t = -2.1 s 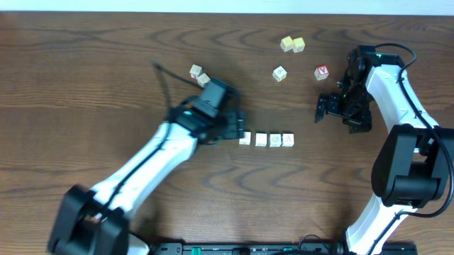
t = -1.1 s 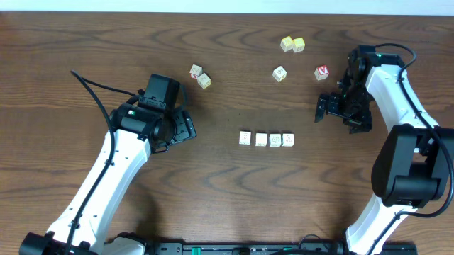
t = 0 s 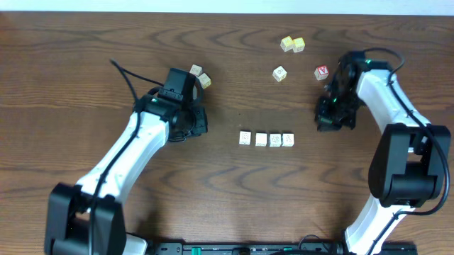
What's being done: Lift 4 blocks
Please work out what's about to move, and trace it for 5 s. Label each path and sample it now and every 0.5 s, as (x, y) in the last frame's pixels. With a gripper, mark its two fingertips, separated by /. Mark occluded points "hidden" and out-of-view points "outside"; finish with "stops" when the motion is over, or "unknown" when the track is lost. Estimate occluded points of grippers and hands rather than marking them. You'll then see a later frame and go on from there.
white block with letter A: (288, 140) (288, 140) (288, 140) (288, 140) (288, 140) (287, 140) (282, 140) stops
robot's left gripper: (197, 127)/(198, 127) (204, 121)/(205, 120) (211, 116)/(212, 116) (222, 128)/(223, 128) (223, 137)/(224, 137) (225, 133)/(226, 133) (226, 135)/(227, 135) (228, 136)/(229, 136) (238, 129)/(239, 129) (237, 134)/(238, 134) (235, 140)/(236, 140)
robot's right gripper: (318, 130)/(319, 130) (316, 146)/(316, 146) (318, 128)/(318, 128) (302, 133)/(302, 133) (296, 139)/(296, 139) (293, 139)/(293, 139) (287, 140)/(287, 140) stops

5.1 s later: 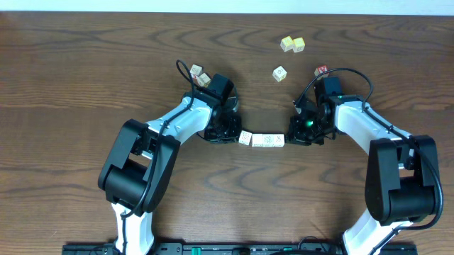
robot's left gripper: (235, 140)/(236, 140) (234, 134)/(235, 134) (238, 138)/(239, 138) (236, 139)/(237, 139) (230, 131)/(231, 131) (241, 121)/(242, 121) (243, 123)/(244, 123) (243, 128)/(244, 128) (244, 130)/(245, 130) (244, 130)/(245, 130) (232, 126)/(233, 126)

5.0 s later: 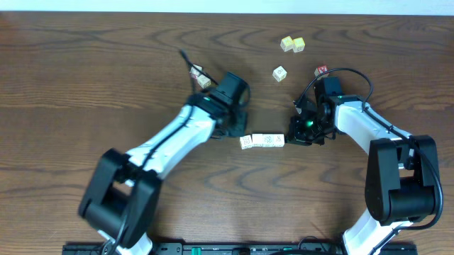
robot's left gripper: (232, 126)/(233, 126) (230, 144)/(231, 144) (239, 142)/(240, 142) (240, 139)/(241, 139) (231, 151)/(232, 151) (242, 154)/(243, 153) (243, 149)/(244, 149) (244, 148)/(245, 147) stops

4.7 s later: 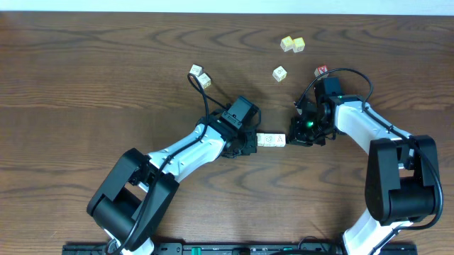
robot's left gripper: (246, 146)/(247, 146) (245, 127)/(246, 127) (244, 121)/(245, 121) (246, 125)/(248, 125) (245, 129)/(246, 129) (245, 128)/(246, 128) (226, 131)/(227, 131) (233, 135)/(234, 135) (234, 136)/(235, 136) (238, 137)/(239, 136) (240, 138)/(241, 138)

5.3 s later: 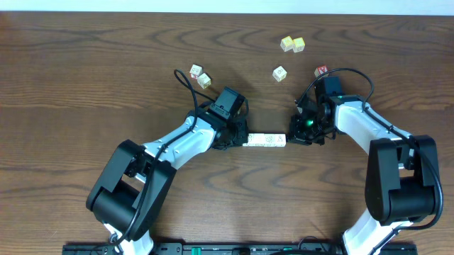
white block with letter A: (280, 140) (280, 140) (280, 140) (279, 140) (279, 140) (279, 137) (279, 133) stops
robot's right gripper: (285, 139)/(285, 139) (285, 139)/(285, 139) (285, 139)/(285, 139) (284, 139)/(284, 139) (284, 139)/(284, 139) (283, 136)/(283, 136) (284, 132)/(284, 132) stops

